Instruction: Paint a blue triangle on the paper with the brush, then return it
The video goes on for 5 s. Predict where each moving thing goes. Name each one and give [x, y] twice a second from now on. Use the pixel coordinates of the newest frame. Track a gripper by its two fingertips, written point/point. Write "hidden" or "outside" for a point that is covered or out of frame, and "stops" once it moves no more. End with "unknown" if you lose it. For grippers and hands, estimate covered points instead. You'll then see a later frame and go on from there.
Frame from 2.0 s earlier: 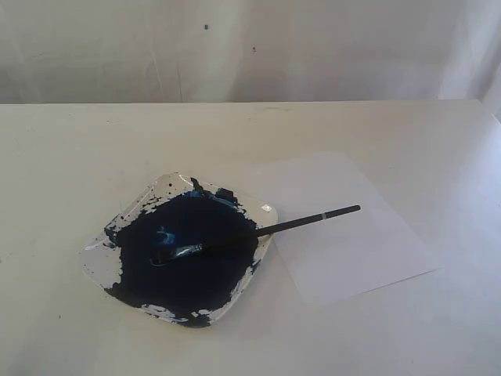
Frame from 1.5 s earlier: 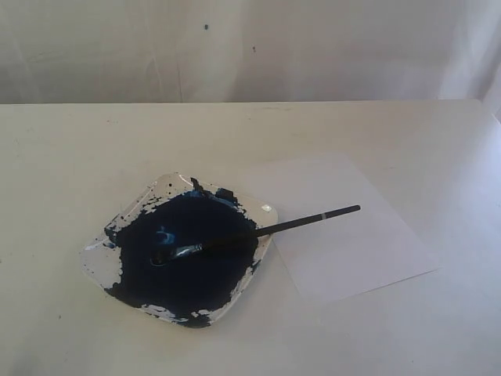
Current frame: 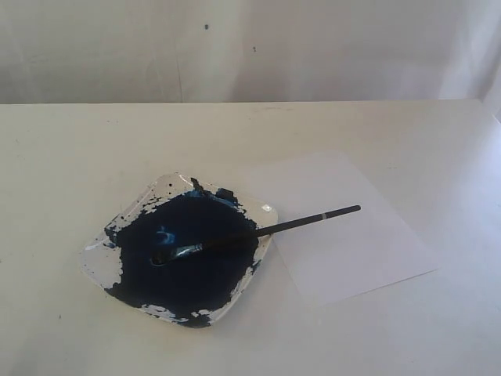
robot's right gripper: outside [371, 223]/[371, 223] [343, 236]/[343, 236] [332, 201]/[332, 201] [293, 202]/[300, 226] [297, 196]/[305, 229] [298, 201]/[305, 233] [291, 202]/[299, 234] [292, 195]/[299, 226] [294, 197]/[302, 228] [289, 193]/[297, 224]

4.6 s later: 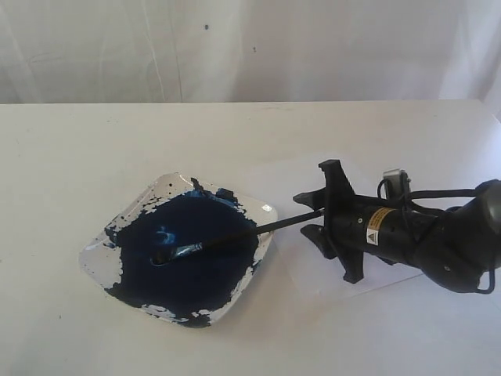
black paintbrush: [257, 231] [257, 231] [257, 231] [257, 230] [257, 229] [256, 228] [255, 224] [250, 212] [246, 201] [240, 185] [228, 157]
robot's right gripper: [295, 197]/[302, 228] [286, 196]/[294, 227] [291, 200]/[296, 224] [292, 203]/[295, 221] [292, 203]/[295, 220] [293, 204]/[295, 219] [293, 206]/[295, 217] [293, 208]/[295, 216] [288, 201]/[290, 209] [280, 154]/[282, 161] [247, 104]/[252, 102]

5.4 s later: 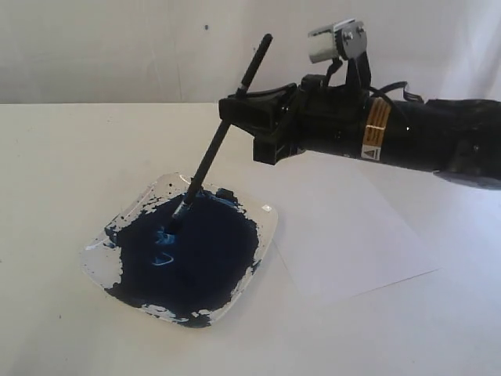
black paintbrush: [219, 135] [217, 120] [215, 105] [233, 81] [368, 73] [388, 86] [382, 75] [384, 69] [398, 70] [413, 72] [404, 80]
robot's left gripper: outside outside outside outside outside outside outside [185, 179]/[187, 180] [369, 202]/[371, 204] [382, 253]/[385, 255] [351, 270]/[353, 273]
robot's right gripper: [220, 107]/[226, 103] [192, 110]/[199, 106] [186, 103]/[193, 99] [231, 28]/[239, 24] outside [421, 13]/[427, 13] [422, 2]/[427, 3] outside outside [448, 6]/[456, 6] [427, 29]/[433, 28]

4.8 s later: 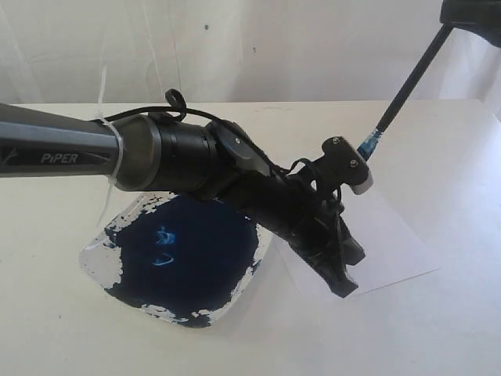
black paintbrush: [416, 75] [387, 87] [386, 85] [382, 87] [380, 87] [377, 83] [372, 85] [368, 94] [363, 103] [362, 107] [362, 107]
robot's left gripper: [367, 253]/[369, 255] [341, 273]/[343, 276] [326, 284]/[328, 286] [328, 279]/[329, 281] [324, 290]/[326, 292] [323, 291]/[325, 293] [323, 291]/[325, 293] [323, 291]/[325, 293] [325, 271]/[327, 273] [323, 270]/[324, 273] [322, 284]/[324, 286]
robot's right gripper: [442, 10]/[449, 10] [406, 33]/[412, 32] [404, 30]/[410, 28] [399, 37]/[405, 36] [395, 42]/[401, 40] [391, 40]/[396, 38] [382, 62]/[386, 60] [366, 81]/[370, 79] stops

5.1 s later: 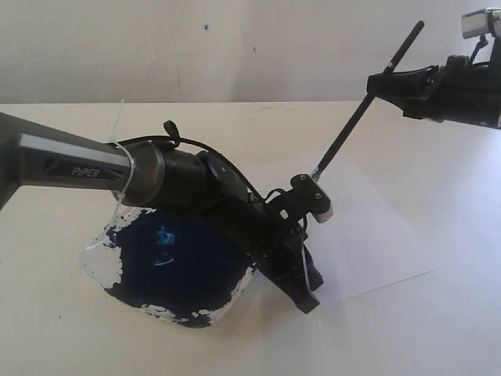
black paintbrush: [362, 107] [365, 117] [377, 116] [403, 112] [411, 97] [384, 100] [372, 115] [380, 120] [390, 122] [395, 114] [380, 112]
robot's right gripper: [367, 84]/[371, 82] [367, 93]/[372, 91] [378, 95]/[383, 93] [419, 93]/[424, 91] [434, 49]/[439, 47] [382, 69]/[389, 69] [373, 93]/[380, 93] [376, 96]/[383, 96] [385, 99]/[393, 100] [409, 94]/[418, 94] [381, 77]/[389, 78]

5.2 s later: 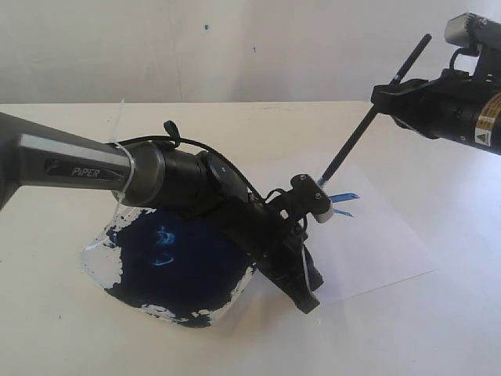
black paintbrush: [370, 116] [372, 121] [384, 125] [406, 130] [431, 130] [426, 111] [406, 106] [406, 110] [406, 114] [409, 118] [416, 115]
robot's right gripper: [373, 94]/[380, 95] [374, 98]/[381, 99] [387, 101]/[394, 101] [411, 102]/[419, 102] [432, 105]/[441, 105] [429, 85]/[438, 85] [408, 81]/[417, 81] [403, 85]/[411, 84] [406, 90]/[415, 89] [409, 92]/[418, 92] [423, 89]/[432, 89]

